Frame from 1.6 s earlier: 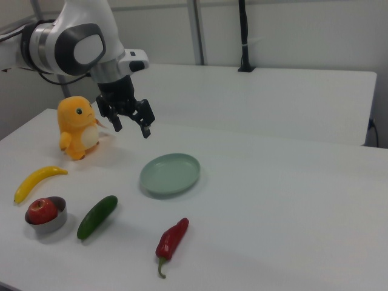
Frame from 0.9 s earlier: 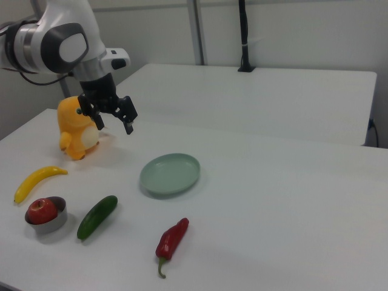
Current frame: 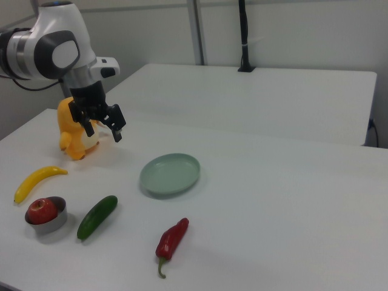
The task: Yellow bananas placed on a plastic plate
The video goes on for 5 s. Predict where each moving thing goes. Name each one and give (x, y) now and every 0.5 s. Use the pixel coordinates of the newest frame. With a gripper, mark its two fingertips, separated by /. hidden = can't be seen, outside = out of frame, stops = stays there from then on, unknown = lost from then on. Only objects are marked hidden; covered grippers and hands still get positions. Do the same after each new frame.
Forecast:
gripper: (117, 140)/(92, 136) (118, 148)/(93, 143) (119, 153)/(94, 147) (118, 155)/(94, 149) (98, 150)/(79, 141) (68, 147)/(53, 137) (46, 146)/(29, 135) (39, 158)/(24, 148) (33, 173)/(17, 164) (35, 178)/(18, 170) (40, 185)/(25, 180)

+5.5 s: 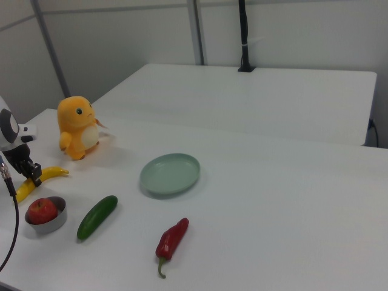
yellow banana: (37, 180) (49, 172) (79, 165) (114, 159) (144, 150) (158, 150) (165, 156) (169, 165) stops
gripper: (37, 184)/(32, 182) (46, 178)/(41, 176) (81, 169)/(76, 167) (115, 165)/(110, 163) (147, 153)/(143, 151) (163, 155)/(158, 152) (166, 159)/(156, 153) (163, 155)/(149, 148) (138, 142)/(121, 135) (134, 141)/(115, 135) (130, 139)/(110, 133)

